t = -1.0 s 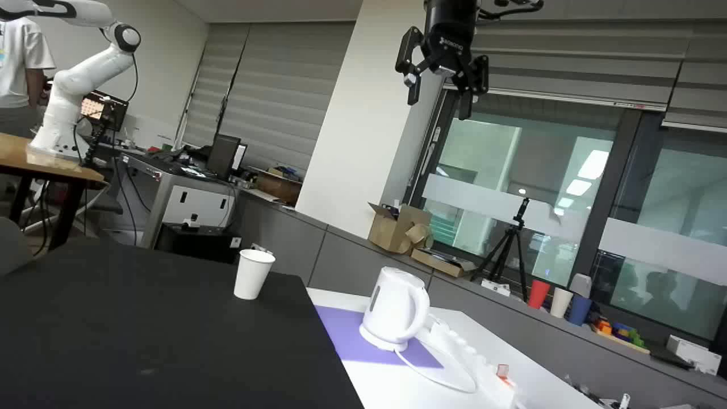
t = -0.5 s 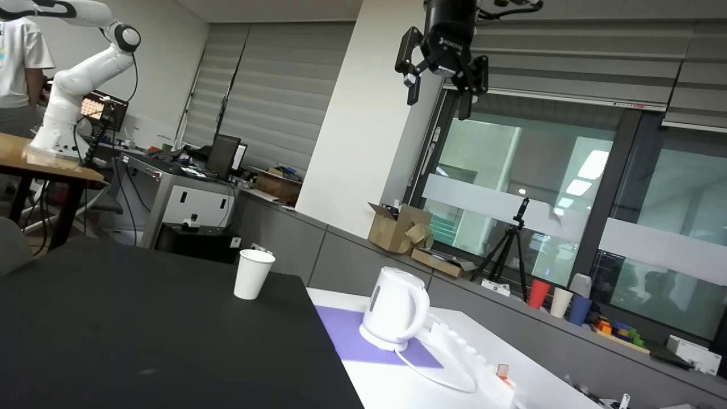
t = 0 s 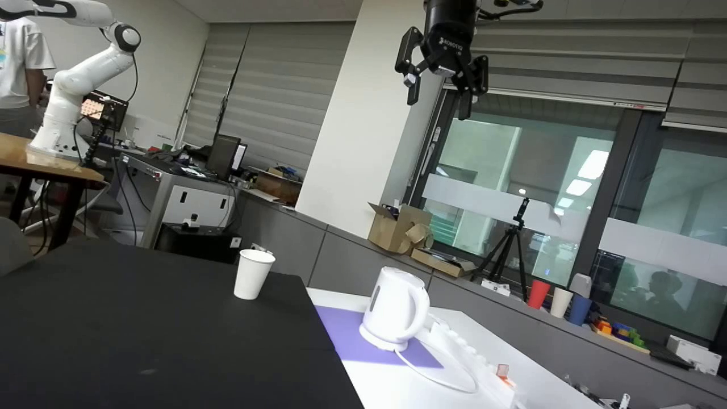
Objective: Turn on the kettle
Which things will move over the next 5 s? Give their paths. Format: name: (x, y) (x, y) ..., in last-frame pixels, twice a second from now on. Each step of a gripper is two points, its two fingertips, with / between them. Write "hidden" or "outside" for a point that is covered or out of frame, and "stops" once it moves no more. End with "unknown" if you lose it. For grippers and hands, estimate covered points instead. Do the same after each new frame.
gripper: (461, 118)/(414, 104) (460, 119)/(414, 104) (451, 145)/(418, 138) (447, 182)/(437, 180) (456, 229)/(455, 229) (460, 261)/(460, 261) (453, 271)/(453, 270) (454, 270)/(453, 270) (444, 277)/(444, 277) (441, 290)/(441, 290) (441, 294)/(441, 294)

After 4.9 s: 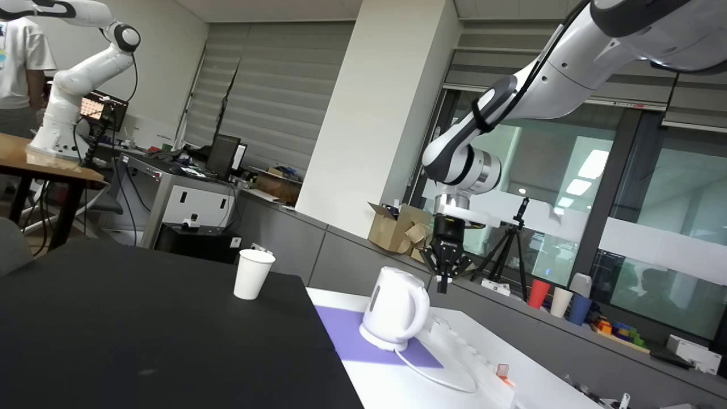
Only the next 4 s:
gripper: (442, 294)/(441, 294) (436, 292)/(435, 292) (432, 292)/(431, 292) (428, 294)/(428, 294) (422, 290)/(422, 290) (420, 287)/(420, 287) (424, 263)/(424, 263) (433, 245)/(418, 242) (441, 242)/(412, 237)

